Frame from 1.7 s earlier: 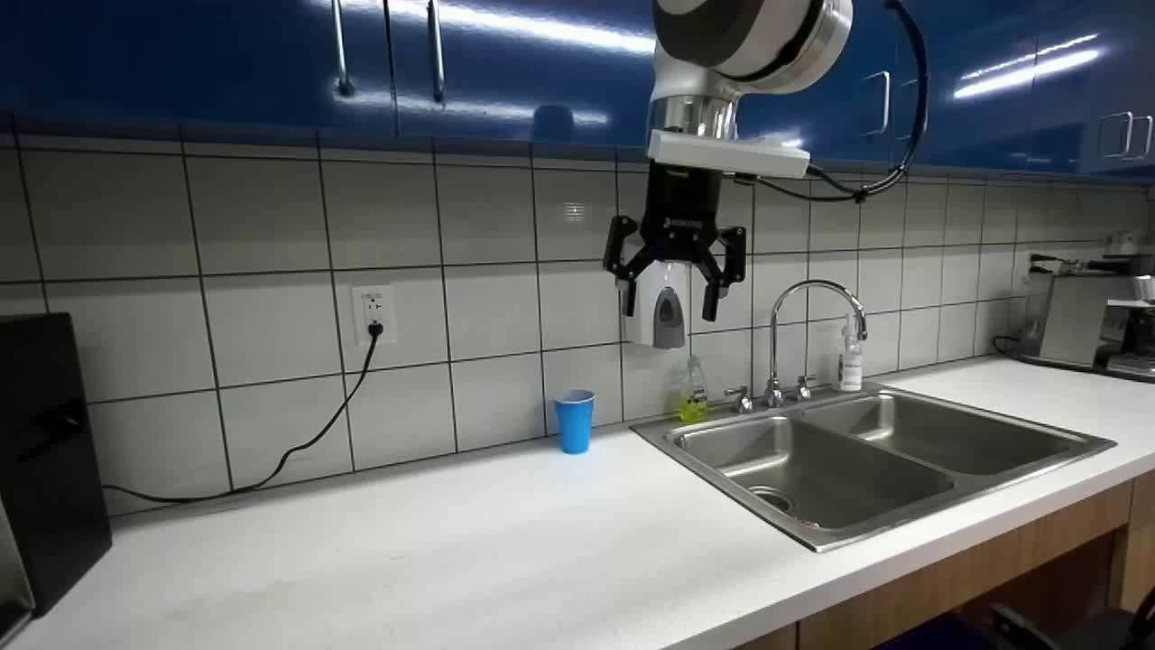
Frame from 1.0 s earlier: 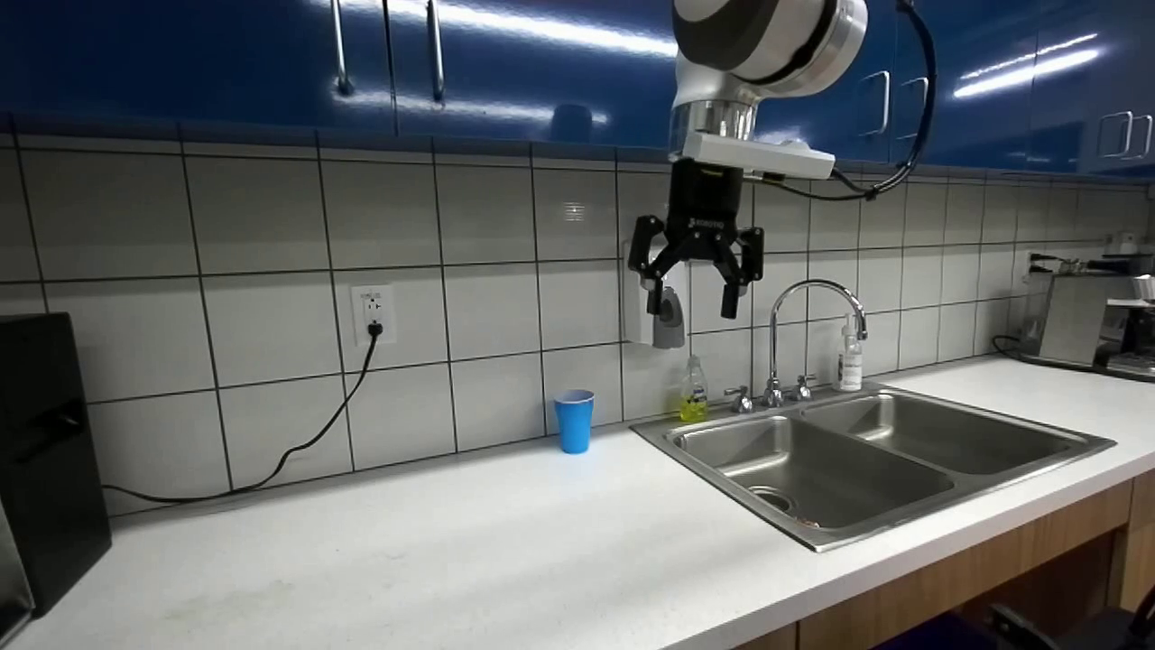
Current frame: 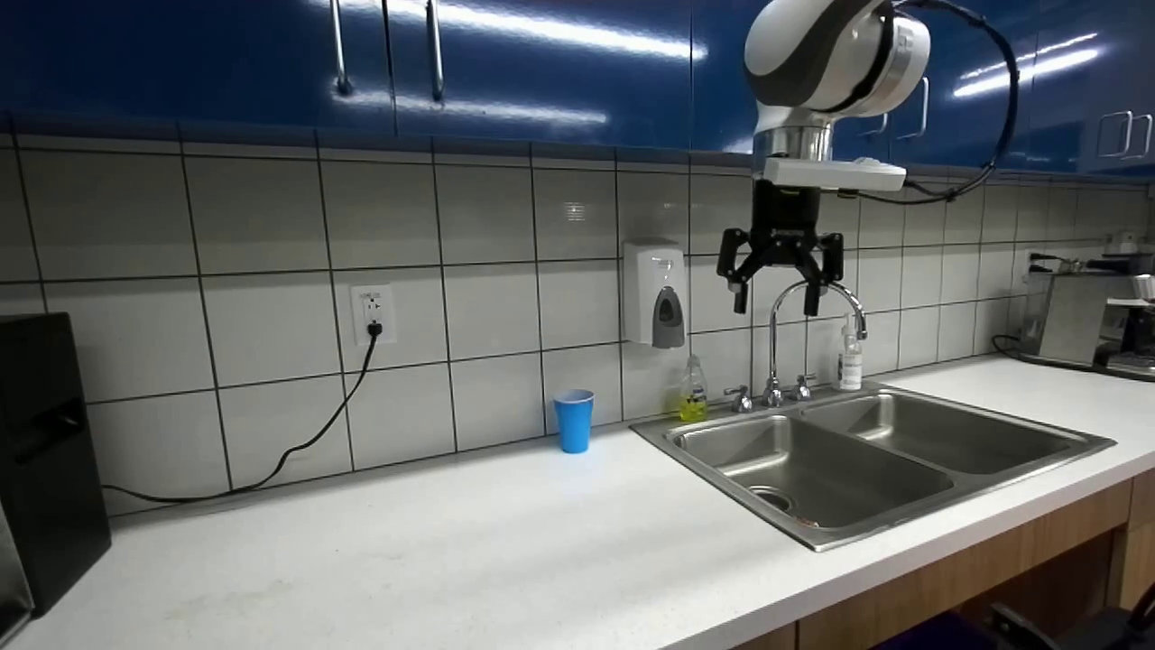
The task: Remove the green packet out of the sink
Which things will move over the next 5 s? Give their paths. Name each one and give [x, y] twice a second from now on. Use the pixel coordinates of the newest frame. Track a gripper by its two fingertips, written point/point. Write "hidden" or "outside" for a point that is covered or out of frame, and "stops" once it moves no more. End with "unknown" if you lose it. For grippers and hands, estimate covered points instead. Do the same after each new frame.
gripper: [807, 315]/[744, 314] [830, 348]/[770, 345] [819, 389]/[763, 388] [807, 424]/[756, 423] [812, 449]/[762, 448] [821, 464]/[772, 463] [822, 487]/[774, 487] [819, 493]/[772, 493] [819, 493]/[772, 494] [819, 492]/[775, 499] [821, 497]/[784, 511]

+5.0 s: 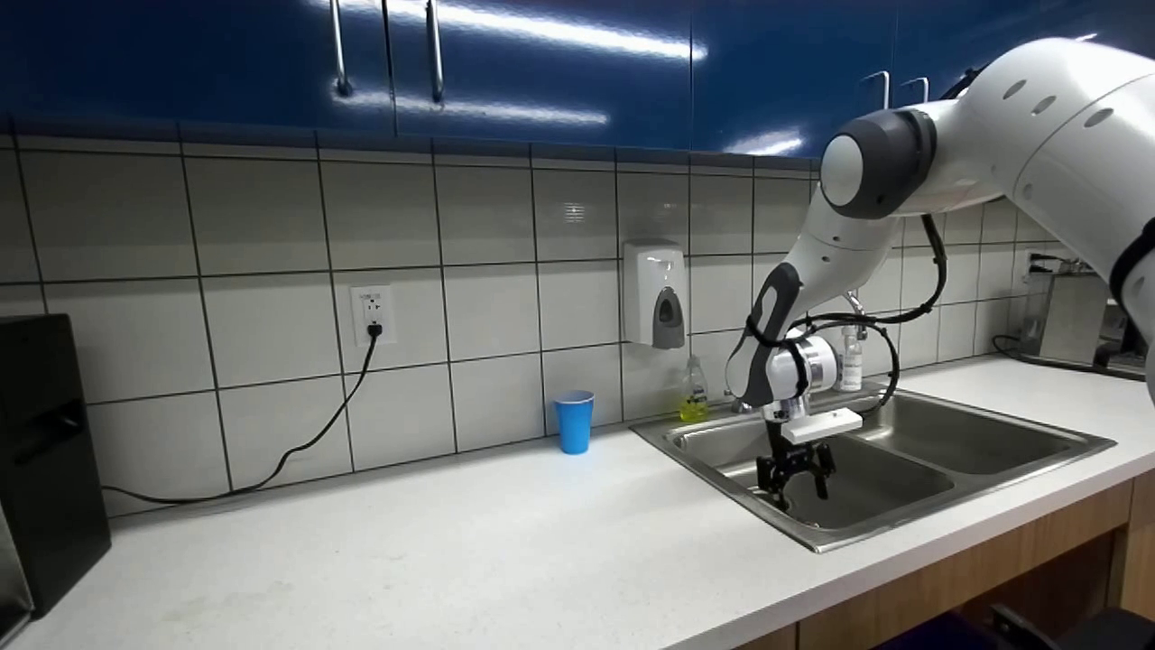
gripper: [821, 497]/[784, 511] [812, 495]/[787, 513] [800, 499]/[789, 518] [797, 500]/[795, 519] [797, 502]/[796, 521] [797, 502]/[796, 521] [795, 504]/[796, 524] [785, 503]/[790, 525] [780, 507]/[785, 529] stops

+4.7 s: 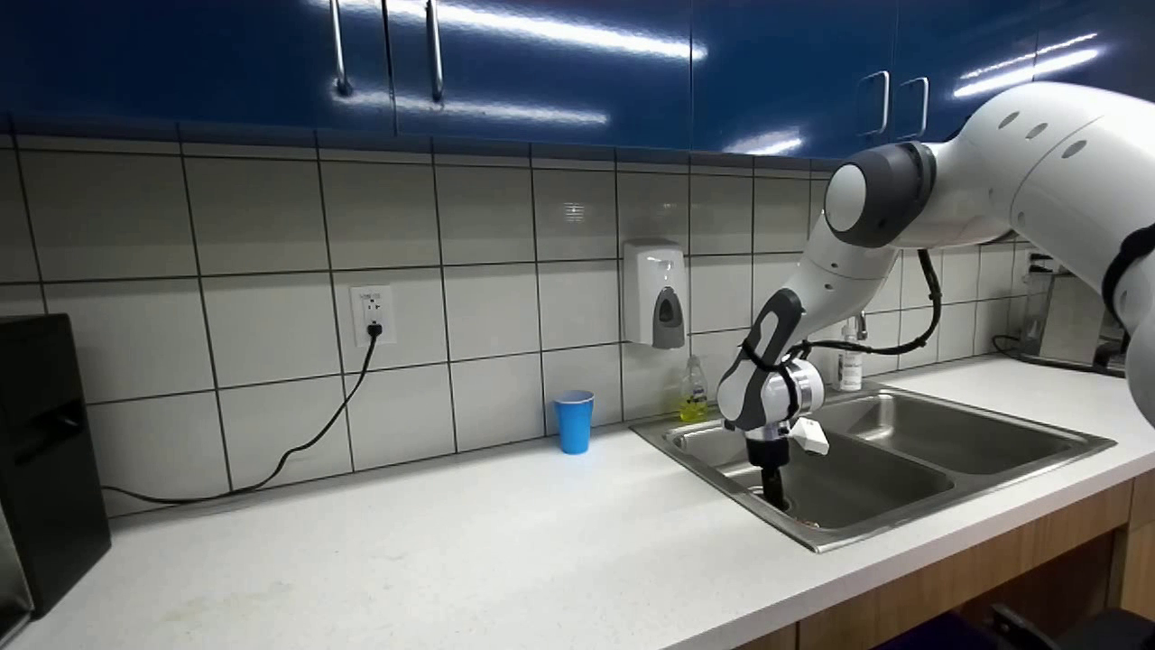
green packet: [783, 522] [783, 522] [783, 522] [783, 522] [784, 524] [786, 524] [788, 514] [785, 494] [783, 482] [776, 474] [769, 463]
gripper: [774, 508]/[780, 530] [774, 511]/[782, 532] [775, 514]/[783, 536] [776, 518]/[783, 538] [779, 527]/[782, 536] [781, 528]/[783, 537] [782, 516]/[784, 525] [779, 491]/[780, 499] [781, 482]/[779, 489] [776, 471]/[768, 478] [770, 460]/[760, 466]

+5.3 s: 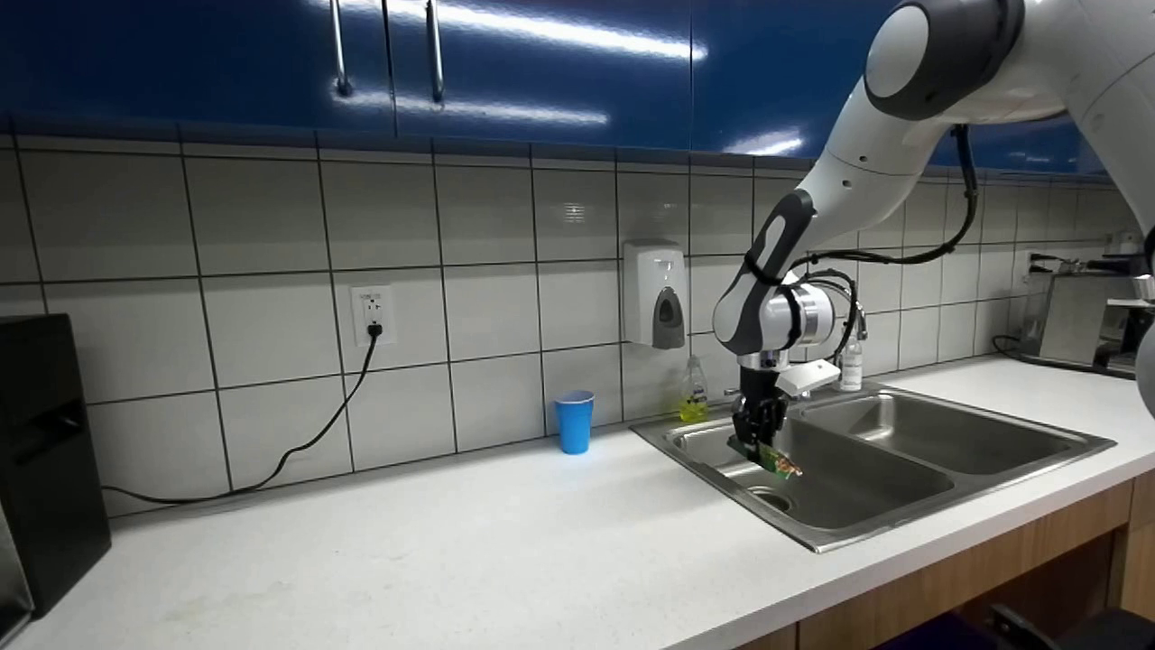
green packet: [763, 455] [740, 469] [713, 483] [686, 497] [679, 501] stops
gripper: [764, 453]/[754, 460] [741, 463]/[732, 470] [708, 479]/[702, 489] [682, 493]/[678, 505] [672, 498]/[670, 511] [676, 492]/[671, 521] [677, 491]/[672, 521] [676, 479]/[671, 508] [674, 466]/[668, 495] [699, 465]/[679, 485] [713, 466]/[678, 479]

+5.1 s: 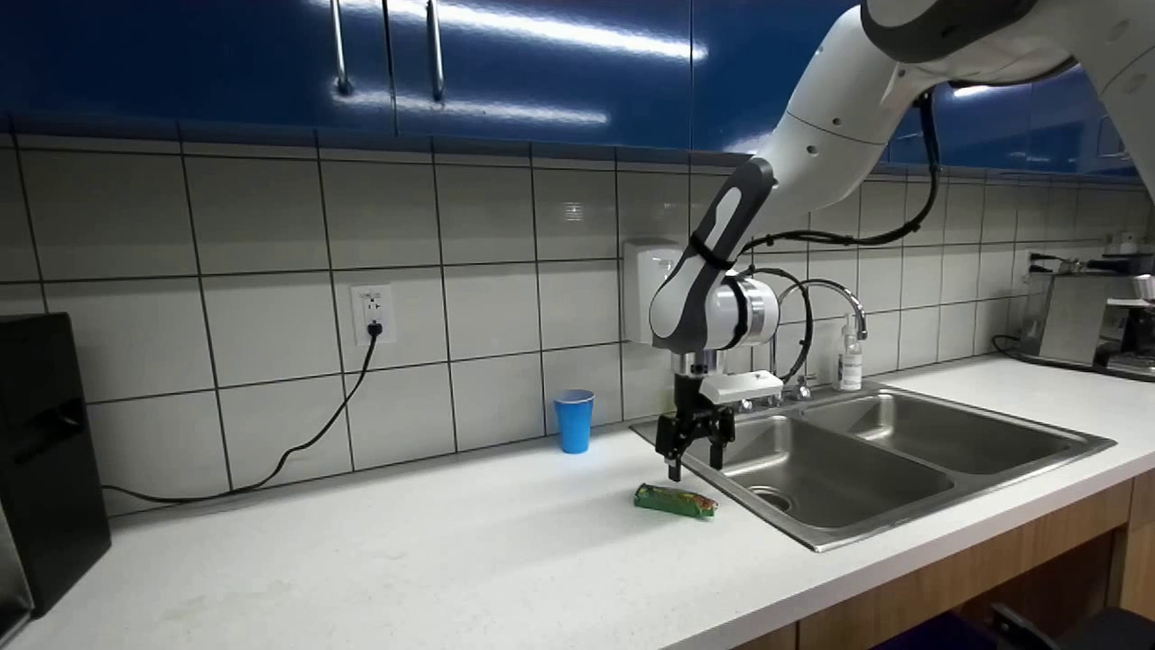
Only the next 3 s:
gripper: [713, 467]/[677, 480] [727, 483]/[687, 496] [736, 494]/[692, 508] [740, 498]/[695, 513] [740, 487]/[695, 503] [743, 466]/[697, 480] [744, 451]/[698, 465]

